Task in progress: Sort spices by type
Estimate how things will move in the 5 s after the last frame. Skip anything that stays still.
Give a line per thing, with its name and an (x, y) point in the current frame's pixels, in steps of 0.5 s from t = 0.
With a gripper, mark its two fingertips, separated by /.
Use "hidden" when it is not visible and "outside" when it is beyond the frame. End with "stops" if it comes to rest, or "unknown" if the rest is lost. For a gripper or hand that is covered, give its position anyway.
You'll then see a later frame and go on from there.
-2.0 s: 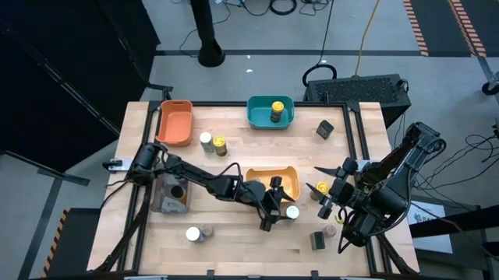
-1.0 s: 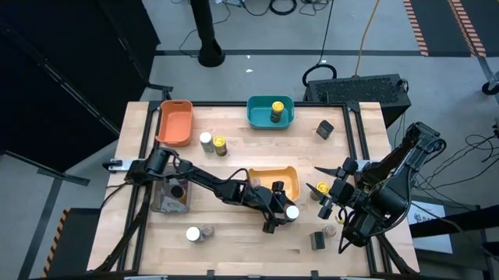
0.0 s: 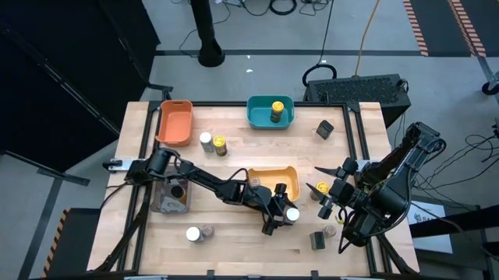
white-capped spice bottle: (290, 215) (290, 216) (288, 219) (274, 201) (223, 135) (198, 115) (180, 107) (177, 112) (177, 118) stops
robot's left gripper: (297, 209)/(292, 225) (296, 211)/(292, 224) (296, 217)/(292, 229) (287, 198)/(285, 211) (230, 126)/(238, 137) (179, 94)/(190, 98) (168, 99)/(179, 100) (173, 102)/(183, 102) stops

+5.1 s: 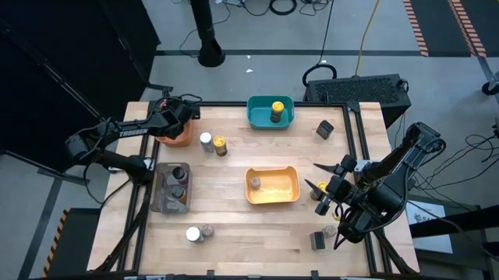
robot's left gripper: (173, 105)/(185, 105) (173, 106)/(185, 105) (170, 101)/(183, 102) (177, 110)/(190, 114) (174, 124)/(187, 127) (170, 123)/(183, 127) (173, 124)/(185, 128) (173, 126)/(184, 131) (176, 126)/(186, 130) (176, 125)/(184, 128) (176, 108)/(185, 113)
robot's right gripper: (306, 178)/(314, 165) (306, 179)/(314, 165) (305, 179)/(313, 166) (305, 179)/(313, 166) (301, 168)/(310, 155) stops

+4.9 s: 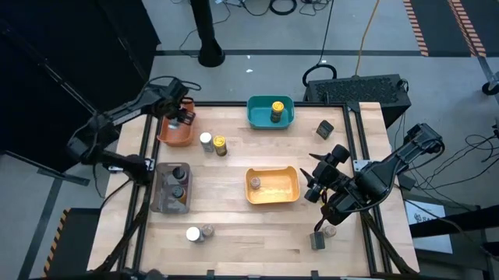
white-capped spice bottle: (175, 118) (205, 107) (219, 132) (233, 157) (241, 171) (241, 170) (242, 170) (249, 167) (255, 165) stops
robot's left gripper: (174, 112)/(182, 116) (204, 101)/(209, 111) (231, 149)/(230, 163) (241, 162)/(240, 176) (239, 166)/(238, 180) (240, 165)/(238, 180) (242, 162)/(242, 177) (245, 157)/(246, 174) (234, 149)/(236, 166) (248, 152)/(248, 169) (252, 154)/(251, 170)
robot's right gripper: (301, 167)/(309, 155) (298, 162)/(307, 150) (279, 172)/(286, 159) (251, 179)/(257, 163) (244, 180)/(248, 162) (243, 174)/(246, 164) (245, 174)/(247, 164) (247, 173)/(249, 163) (269, 174)/(271, 165) (278, 171)/(280, 163) (275, 169)/(276, 160)

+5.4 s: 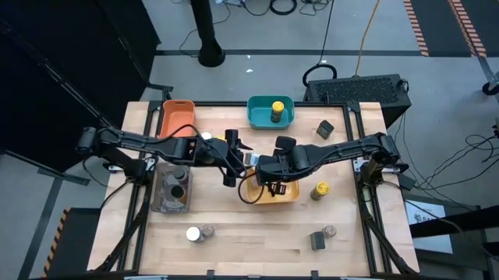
white-capped spice bottle: (255, 160) (255, 161) (255, 162) (255, 163) (260, 170) (260, 181) (251, 185) (257, 179) (264, 174) (270, 170) (269, 172)
robot's left gripper: (252, 148)/(252, 165) (258, 151)/(256, 167) (256, 156)/(254, 168) (256, 156)/(254, 168) (258, 162)/(257, 173) (248, 172)/(249, 186) (240, 178)/(240, 193) (250, 171)/(251, 186) (255, 161)/(257, 180) (257, 161)/(261, 182) (267, 161)/(269, 182)
robot's right gripper: (273, 167)/(275, 158) (273, 167)/(274, 158) (273, 167)/(274, 158) (272, 169)/(274, 157) (280, 169)/(284, 153) (285, 171)/(294, 154) (268, 188)/(271, 167) (255, 187)/(257, 165) (254, 182)/(256, 170) (270, 171)/(273, 161) (267, 174)/(270, 164)

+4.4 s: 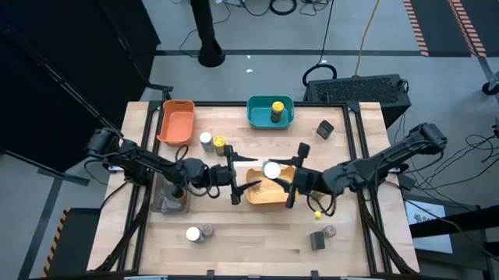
white-capped spice bottle: (271, 170) (269, 172) (269, 172) (269, 172) (265, 163) (238, 131) (195, 99) (182, 105) (179, 110) (179, 113) (179, 116)
robot's left gripper: (258, 161)/(261, 181) (266, 160)/(268, 182) (269, 160)/(269, 181) (272, 162)/(272, 180) (271, 163)/(272, 177) (236, 113)/(244, 124) (187, 91)/(199, 94) (174, 101)/(184, 100) (167, 103)/(178, 101) (173, 104)/(184, 102) (175, 108)/(185, 106)
robot's right gripper: (266, 173)/(269, 162) (267, 174)/(270, 164) (267, 173)/(270, 164) (266, 174)/(270, 164) (266, 174)/(269, 164) (273, 160)/(285, 138) (277, 144)/(290, 127) stops

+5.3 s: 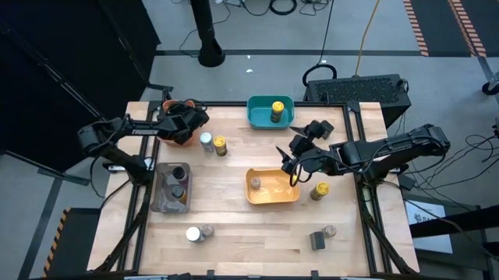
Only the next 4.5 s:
robot's left gripper: (174, 107)/(185, 105) (174, 107)/(185, 105) (174, 107)/(185, 105) (174, 107)/(185, 105) (174, 107)/(186, 105) (173, 107)/(187, 105) (172, 101)/(186, 102) (184, 120)/(191, 123) (182, 120)/(182, 120) (179, 115)/(179, 115)

